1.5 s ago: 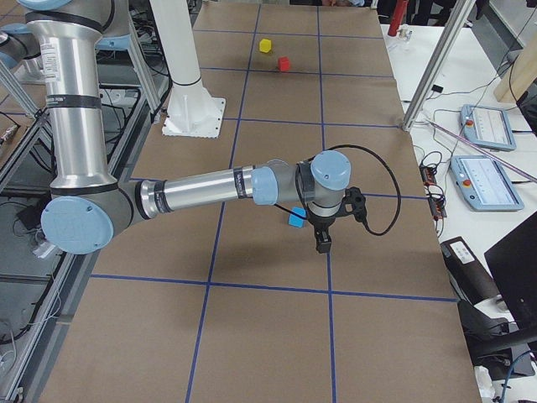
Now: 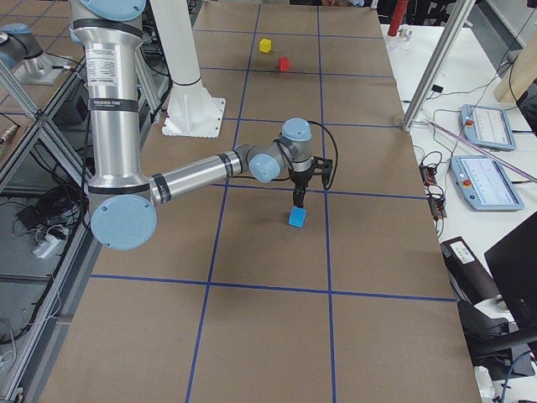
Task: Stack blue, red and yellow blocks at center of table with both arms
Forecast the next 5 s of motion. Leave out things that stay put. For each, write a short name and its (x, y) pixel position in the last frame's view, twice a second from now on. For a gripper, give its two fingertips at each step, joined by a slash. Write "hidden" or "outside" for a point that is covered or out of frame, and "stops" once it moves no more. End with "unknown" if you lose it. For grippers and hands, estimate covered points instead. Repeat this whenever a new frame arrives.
blue block: (297, 217) (297, 217) (297, 217) (301, 198) (309, 163) (306, 137) (298, 120) (295, 117) stops
robot's left gripper: outside/(309, 1) outside/(309, 1) outside/(309, 1) outside/(309, 1) outside/(309, 1) outside/(309, 1) outside/(309, 1) outside/(308, 1) outside/(310, 3) (310, 21)/(308, 28) (293, 46)/(296, 54)
robot's right gripper: (305, 188)/(301, 207) (301, 203)/(297, 222) (300, 209)/(296, 227) (304, 202)/(302, 213) (314, 160)/(313, 170) (306, 125)/(307, 134) (298, 111)/(298, 119) (295, 114)/(294, 122) (319, 103)/(318, 117) (347, 123)/(351, 140) (351, 158)/(360, 178)

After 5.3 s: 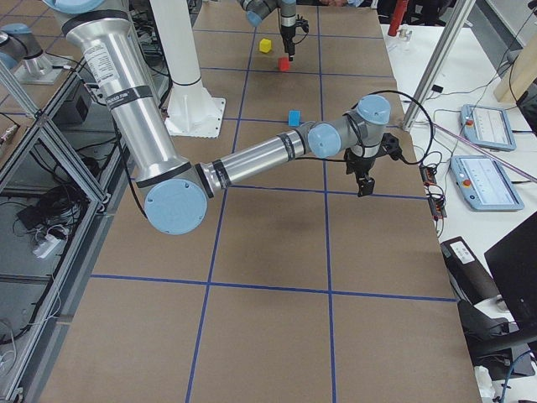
red block: (284, 64) (284, 64) (285, 64) (285, 65) (292, 80) (298, 96) (301, 107) (299, 108) (296, 109) stops
robot's left gripper: (287, 52)/(291, 60) (284, 57)/(288, 65) (281, 62)/(284, 69) (284, 63)/(285, 68) (295, 74)/(295, 80) (300, 96)/(301, 103) (299, 104)/(298, 111) (297, 105)/(296, 112) (294, 107)/(292, 114) stops
robot's right gripper: (349, 173)/(360, 194) (348, 180)/(360, 201) (348, 181)/(360, 202) (348, 182)/(359, 203) (344, 195)/(355, 217) (339, 212)/(349, 237) stops

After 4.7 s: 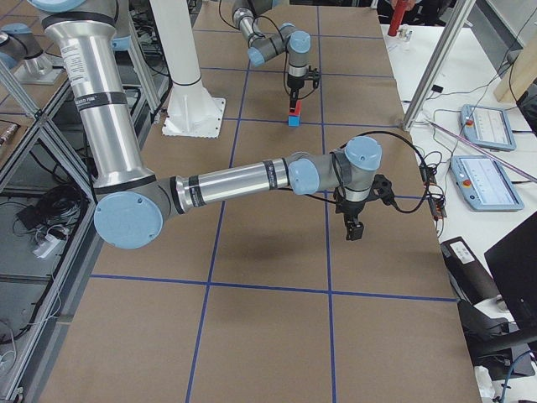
robot's left gripper: (293, 105)/(291, 112) (292, 105)/(291, 112) (292, 106)/(291, 113) (292, 106)/(291, 113) (292, 106)/(291, 113) (292, 104)/(291, 113) (292, 94)/(291, 105) (287, 61)/(283, 70) (284, 31)/(277, 40) (275, 27)/(268, 34) (271, 30)/(266, 37)

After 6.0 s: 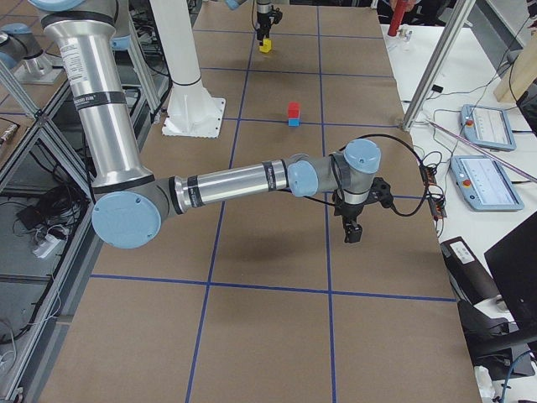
yellow block: (265, 45) (265, 46) (265, 46) (277, 53) (292, 61) (305, 70) (305, 81) (305, 93) (303, 100) (298, 101) (292, 102)
robot's left gripper: (267, 38)/(261, 45) (268, 42)/(262, 50) (266, 46)/(262, 50) (268, 46)/(265, 50) (289, 56)/(286, 60) (307, 71)/(306, 77) (316, 88)/(316, 94) (308, 97)/(307, 104) (300, 96)/(299, 103) (292, 97)/(290, 105) (291, 99)/(290, 107)
robot's right gripper: (338, 216)/(348, 241) (337, 217)/(347, 241) (337, 216)/(347, 240) (338, 215)/(348, 239) (338, 214)/(348, 239) (338, 214)/(348, 239) (334, 222)/(343, 247) (332, 225)/(341, 251) stops

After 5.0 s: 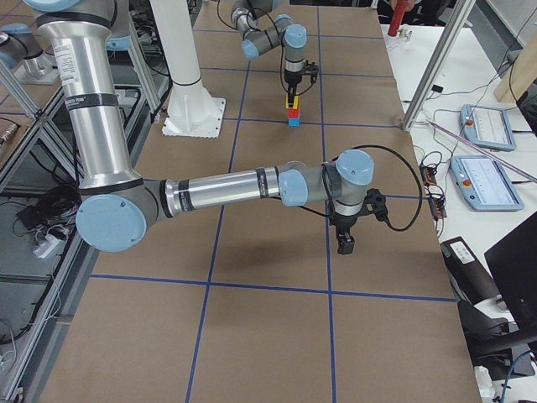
robot's left gripper: (291, 99)/(290, 107) (291, 99)/(290, 107) (292, 99)/(290, 107) (292, 99)/(291, 106) (293, 95)/(290, 107) (300, 81)/(297, 92) (317, 35)/(311, 43) outside/(308, 3) outside stops
robot's right gripper: (333, 225)/(341, 251) (333, 225)/(341, 251) (333, 225)/(341, 251) (333, 225)/(341, 251) (333, 225)/(341, 251) (332, 227)/(340, 253) (321, 247)/(326, 275) (305, 252)/(308, 282) (307, 249)/(310, 278) (310, 246)/(313, 275) (312, 244)/(315, 273)

